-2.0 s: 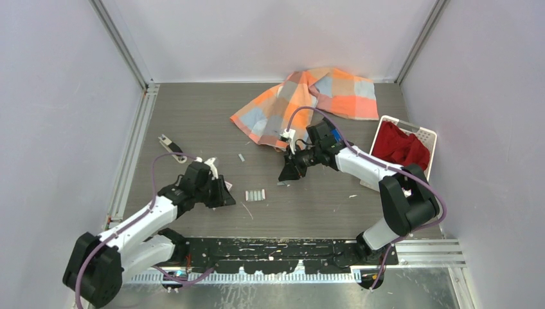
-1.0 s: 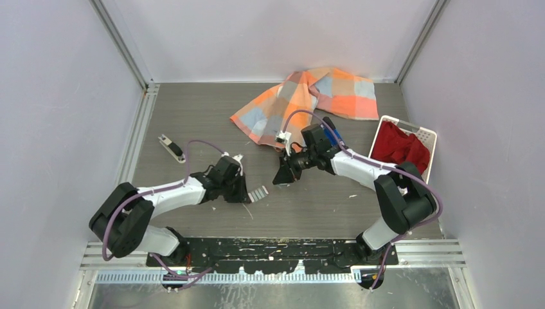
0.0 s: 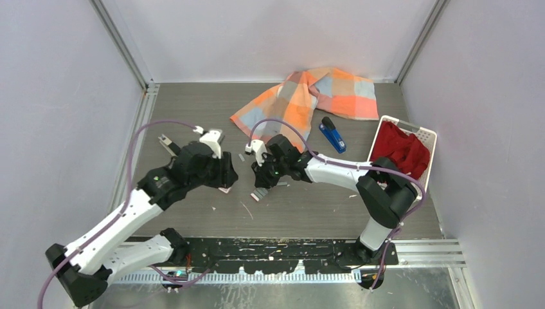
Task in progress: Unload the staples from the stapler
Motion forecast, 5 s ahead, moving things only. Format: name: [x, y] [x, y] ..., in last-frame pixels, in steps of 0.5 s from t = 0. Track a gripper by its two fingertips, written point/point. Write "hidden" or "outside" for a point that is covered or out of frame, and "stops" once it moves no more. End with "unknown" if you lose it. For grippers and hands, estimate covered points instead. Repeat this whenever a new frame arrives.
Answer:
robot's left gripper: [225, 174]/[237, 176] [200, 171]/[222, 180] stops

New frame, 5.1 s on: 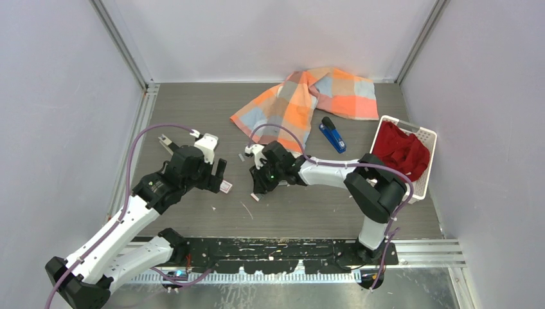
robot's left gripper: [200, 169]/[222, 178] [200, 169]/[222, 178] [201, 170]/[222, 178] [217, 172]/[237, 175] [226, 179]/[245, 176] [226, 177]/[245, 172] [225, 174]/[244, 172] [227, 168]/[247, 167] [228, 168]/[248, 166] [229, 165]/[247, 161] [233, 158]/[245, 154]
robot's right gripper: [255, 191]/[258, 188] [265, 173]/[267, 170] [270, 170]/[272, 166] [276, 166]/[277, 162] stops

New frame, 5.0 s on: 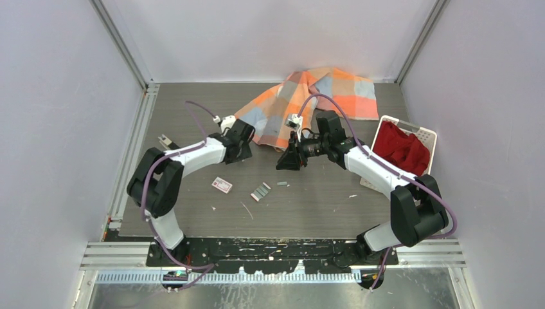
short silver staple strip: hidden [241, 157] [241, 157] [241, 158] [241, 160] [241, 162] [241, 164] [240, 167] [243, 166] [254, 160] [264, 156]
robot's left gripper: [233, 158]/[245, 154] [235, 156]/[242, 153] [237, 156]/[240, 155] [235, 158]/[241, 158] [237, 160]/[241, 159] [236, 164]/[240, 164] [236, 163]/[239, 163] [234, 170]/[236, 170] [239, 168]/[242, 168] [252, 165]/[254, 165] [263, 157]/[264, 158]

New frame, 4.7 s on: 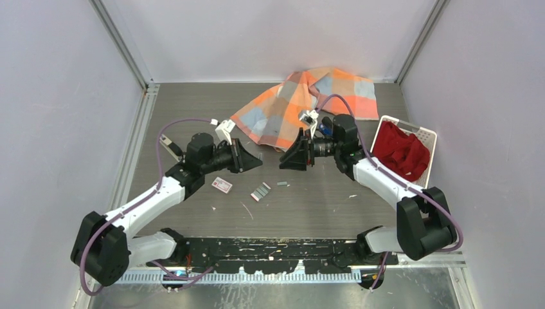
short silver staple strip: [261, 156] [267, 156] [274, 159] [277, 164] [277, 166] [277, 168] [277, 169] [278, 170] [278, 171] stops
robot's left gripper: [259, 161]/[261, 161] [266, 157]/[267, 158] [272, 164]/[273, 164] [277, 168]/[277, 168] [277, 168]/[278, 169] [276, 167]/[278, 170] [262, 168]/[268, 176] [225, 161]/[244, 171] [196, 162]/[222, 172] [189, 161]/[216, 169] [189, 161]/[216, 169]

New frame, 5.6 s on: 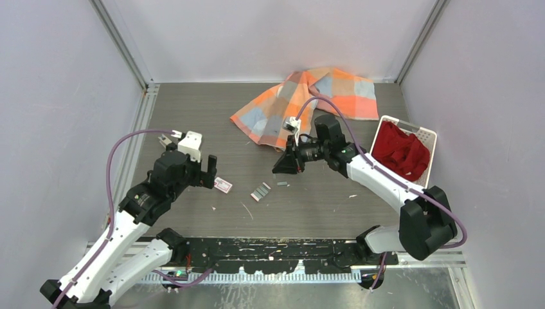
short silver staple strip: [273, 176] [268, 181] [264, 184] hidden hidden hidden hidden hidden hidden hidden hidden
robot's right gripper: [272, 170]/[273, 168] [267, 172]/[268, 169] [261, 184]/[262, 182] [259, 187]/[261, 184] [258, 185]/[259, 182] [258, 185]/[259, 182] [258, 185]/[259, 181] [257, 185]/[259, 182] [257, 187]/[258, 184] stops

